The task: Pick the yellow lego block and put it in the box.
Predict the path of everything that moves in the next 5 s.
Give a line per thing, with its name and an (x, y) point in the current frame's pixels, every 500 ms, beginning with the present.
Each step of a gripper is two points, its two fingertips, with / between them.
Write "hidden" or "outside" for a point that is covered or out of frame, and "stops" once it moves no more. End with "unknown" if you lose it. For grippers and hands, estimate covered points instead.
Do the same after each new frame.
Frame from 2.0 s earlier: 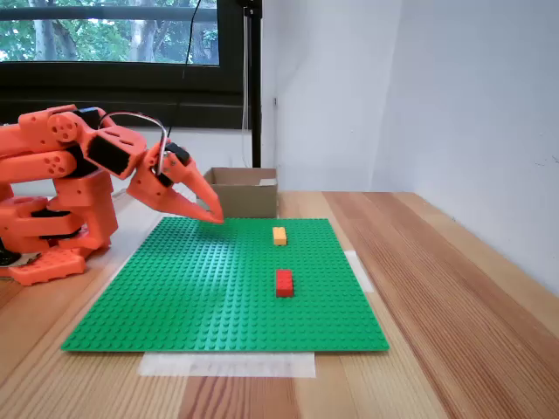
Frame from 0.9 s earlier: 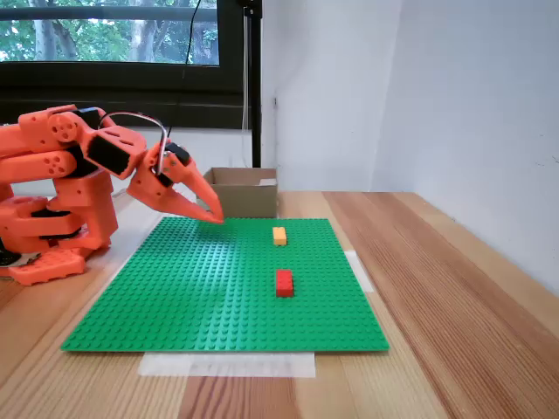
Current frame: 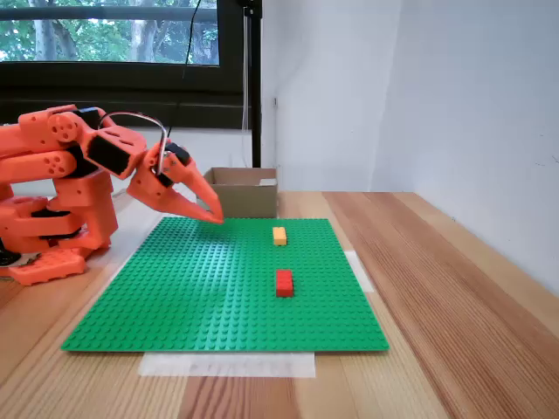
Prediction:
gripper: (219, 237)/(219, 237) (219, 237)/(219, 237) (219, 236)/(219, 236) (214, 230)/(214, 230) (217, 198)/(217, 198) (225, 184)/(225, 184) (234, 176)/(234, 176) (254, 182)/(254, 182) (268, 192)/(268, 192) (273, 200)/(273, 200) (272, 210)/(277, 210)

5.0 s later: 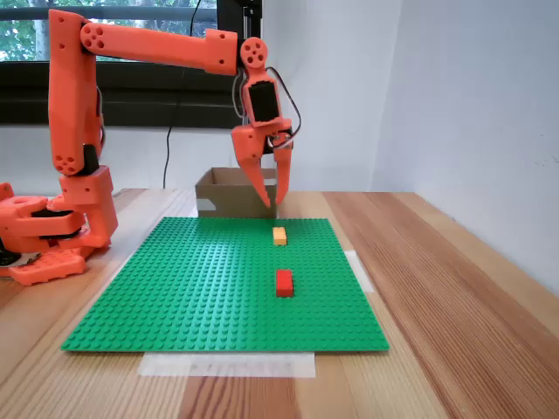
gripper: (272, 210)/(277, 210) (277, 219)/(291, 218) (279, 222)/(292, 220) (279, 224)/(297, 221) (275, 225)/(296, 223) (273, 229)/(295, 227) (269, 236)/(292, 235) (262, 238)/(285, 237) (262, 235)/(285, 234) (261, 232)/(284, 231) (261, 240)/(284, 240)

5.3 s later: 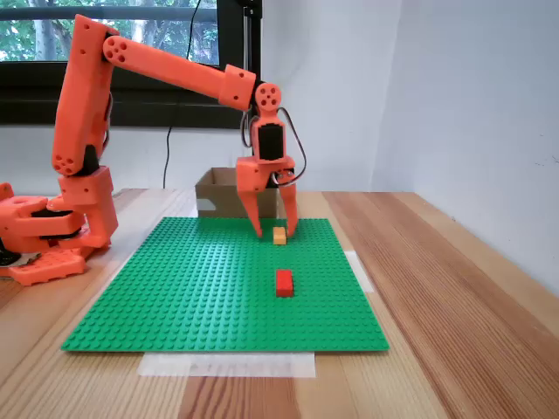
yellow lego block: (279, 236) (279, 236) (279, 236) (279, 236) (279, 235) (278, 235) (277, 236) (279, 236) (270, 235) (271, 210) (271, 185)
gripper: (263, 242)/(287, 242) (263, 243)/(288, 243) (263, 241)/(287, 241) (263, 240)/(287, 239) (265, 242)/(288, 242) (267, 243)/(286, 242) (268, 245)/(282, 244) (270, 246)/(279, 245) (266, 243)/(276, 243) (269, 226)/(278, 224) (272, 199)/(281, 196)

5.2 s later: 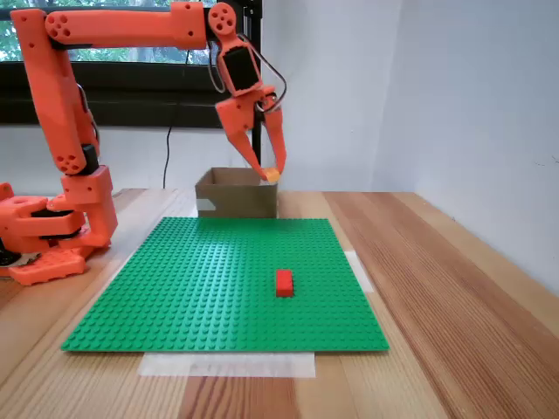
yellow lego block: (272, 175) (258, 147) (236, 141) (237, 168) (245, 182) hidden hidden hidden hidden hidden hidden
gripper: (269, 183)/(279, 180) (256, 154)/(264, 150) (235, 147)/(241, 143) (234, 171)/(241, 168) (243, 189)/(250, 186) (240, 198)/(247, 196) (242, 198)/(254, 195) (250, 179)/(261, 174) (258, 153)/(267, 145) (260, 147)/(264, 142) (239, 166)/(240, 164)

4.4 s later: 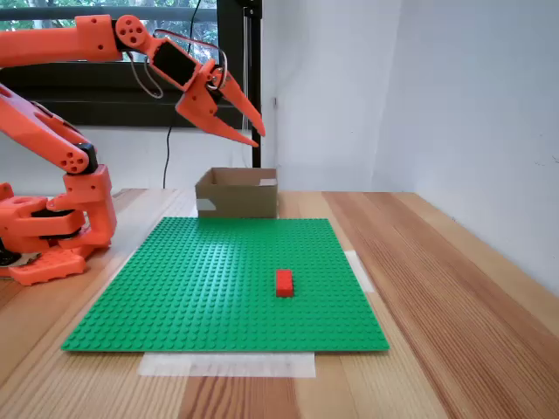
gripper: (262, 146)/(266, 140) (243, 161)/(244, 159) (224, 195)/(224, 195) (218, 221)/(218, 221) (213, 238)/(213, 238) stops

